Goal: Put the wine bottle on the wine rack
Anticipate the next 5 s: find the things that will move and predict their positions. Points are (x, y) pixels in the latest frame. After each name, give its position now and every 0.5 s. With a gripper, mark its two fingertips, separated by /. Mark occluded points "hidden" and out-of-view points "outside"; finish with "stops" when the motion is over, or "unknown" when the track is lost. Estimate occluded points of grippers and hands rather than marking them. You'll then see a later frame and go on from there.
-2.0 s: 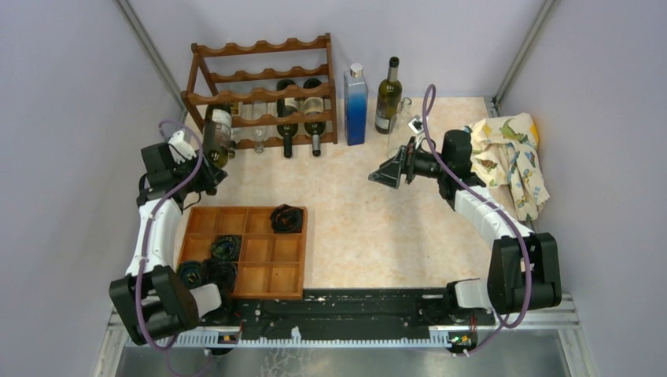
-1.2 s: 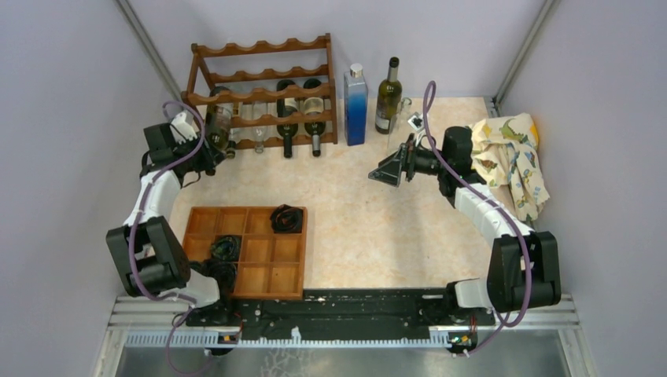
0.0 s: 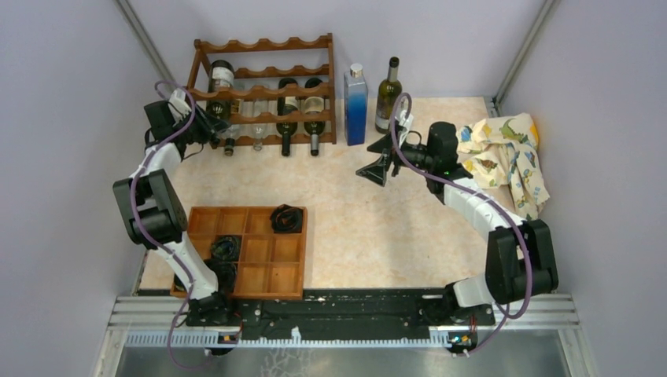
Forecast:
robot's right gripper: (356, 171)/(366, 149) (347, 166)/(357, 142) (346, 166)/(355, 142) (343, 169)/(351, 145) (343, 170)/(351, 145) (343, 171)/(351, 146) (343, 173)/(350, 148) stops

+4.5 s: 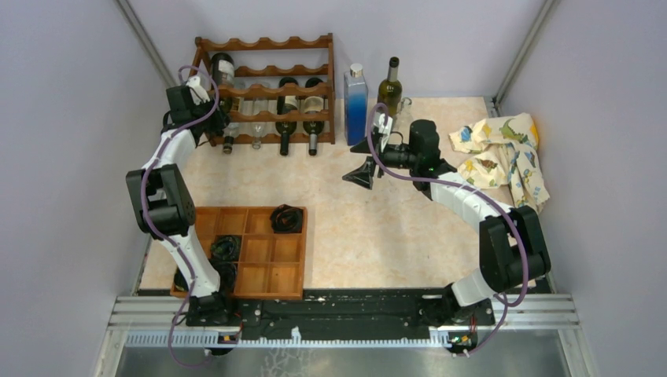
robot's left gripper: (224, 120)/(231, 118) (224, 120)/(231, 118) (224, 120)/(233, 117) (220, 114)/(233, 111) (213, 111)/(229, 107) (206, 134)/(221, 128) (218, 149)/(218, 149) (219, 132)/(219, 132) (216, 137)/(216, 137) (222, 144)/(222, 144) (222, 138)/(222, 138)

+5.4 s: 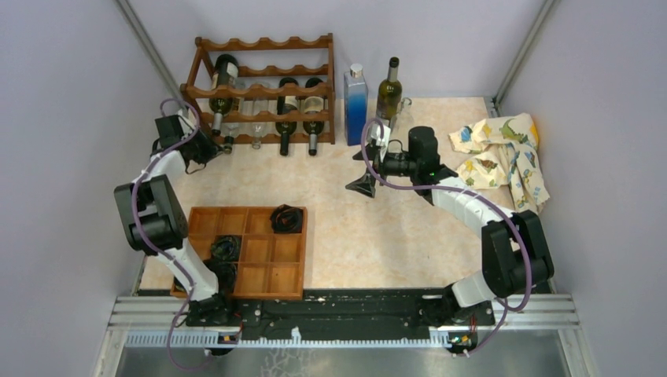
green wine bottle with white label: (223, 89) (223, 89) (223, 89) (222, 89) (222, 90) (219, 103) (219, 115) stops
wooden wine rack: (265, 92) (265, 92) (265, 92) (265, 92) (265, 93) (262, 103) (263, 112) stops
robot's left gripper: (221, 151)/(223, 149) (213, 117)/(226, 117) (238, 72)/(254, 93) (250, 82)/(258, 98) (255, 90)/(257, 95) (256, 99)/(257, 104) (261, 113)/(268, 129) (228, 91)/(252, 106) (219, 159)/(226, 158) (225, 197)/(225, 197) (219, 170)/(219, 170)

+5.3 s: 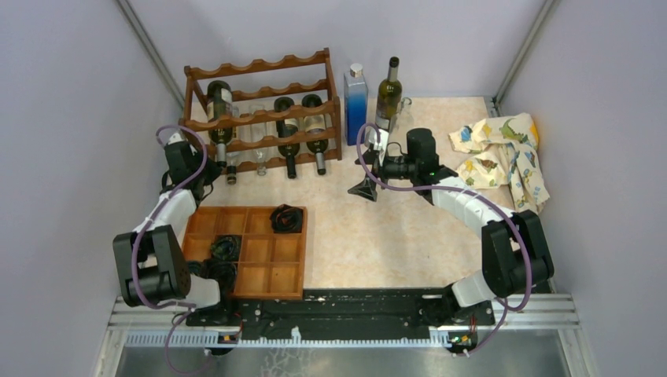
tall clear glass bottle: (400, 132) (400, 132) (400, 132) (400, 132) (400, 132) (400, 132) (400, 132) (400, 132) (400, 132) (402, 140) (394, 152)
robot's left gripper: (220, 165)/(220, 165) (217, 162)/(217, 162) (215, 168)/(215, 168) (226, 173)/(226, 173) (224, 162)/(224, 162) (222, 175)/(225, 172) (208, 129)/(228, 123) (229, 114)/(237, 110) (231, 117)/(238, 113) (238, 122)/(242, 117) (287, 140)/(289, 131)
robot's right gripper: (347, 190)/(354, 163) (347, 190)/(354, 163) (347, 190)/(354, 163) (347, 190)/(354, 163) (348, 191)/(355, 164) (347, 189)/(354, 162) (365, 107)/(382, 84) (380, 90)/(404, 75) (391, 112)/(409, 103) (400, 115)/(407, 111) (393, 138)/(399, 132)

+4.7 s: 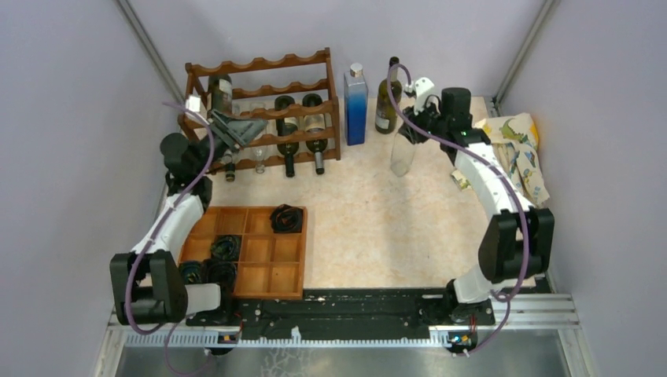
tall clear glass bottle: (404, 146) (385, 157) (369, 174) (353, 189) (342, 197) (332, 204) (324, 209) (333, 210) (342, 211) (346, 204) (349, 191)
robot's left gripper: (262, 126)/(266, 120) (296, 158)/(296, 144) (325, 188)/(324, 166) (344, 201)/(344, 174) (348, 194)/(348, 177) (329, 191)/(334, 182) (328, 207)/(335, 215) (343, 208)/(344, 218) (352, 207)/(350, 218) (343, 204)/(344, 225) (332, 222)/(336, 240)
robot's right gripper: (401, 128)/(407, 124) (382, 146)/(386, 139) (363, 183)/(365, 174) (355, 205)/(355, 196) (349, 222)/(348, 201) (365, 234)/(369, 201) (355, 192)/(368, 170) (340, 198)/(342, 176) (335, 202)/(337, 180) (338, 190)/(339, 178) (341, 170)/(342, 159)

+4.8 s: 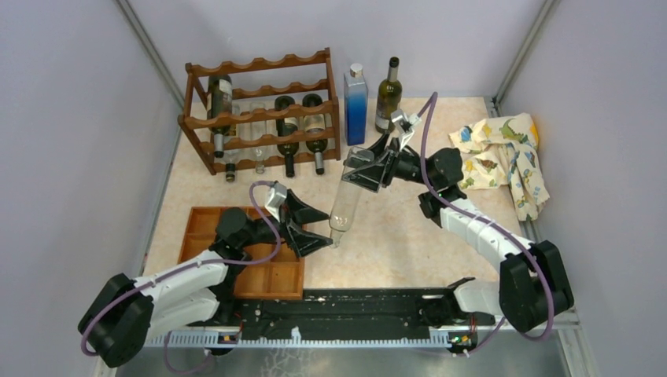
tall clear glass bottle: (349, 193) (348, 187) (348, 185) (348, 184) (342, 187) (323, 191) (297, 176) (275, 161) (260, 158) (251, 154) (245, 143)
robot's left gripper: (329, 217)/(333, 238) (340, 228)/(342, 241) (343, 222)/(344, 233) (344, 222)/(345, 231) (333, 224)/(334, 229) (296, 220)/(298, 222) (284, 210)/(286, 208) (265, 193)/(265, 190) (254, 190)/(254, 186) (248, 191)/(249, 187) (244, 180)/(245, 175)
robot's right gripper: (342, 173)/(343, 162) (341, 168)/(342, 157) (341, 165)/(342, 155) (341, 162)/(342, 153) (341, 168)/(346, 153) (371, 154)/(381, 140) (370, 161)/(381, 146) stops

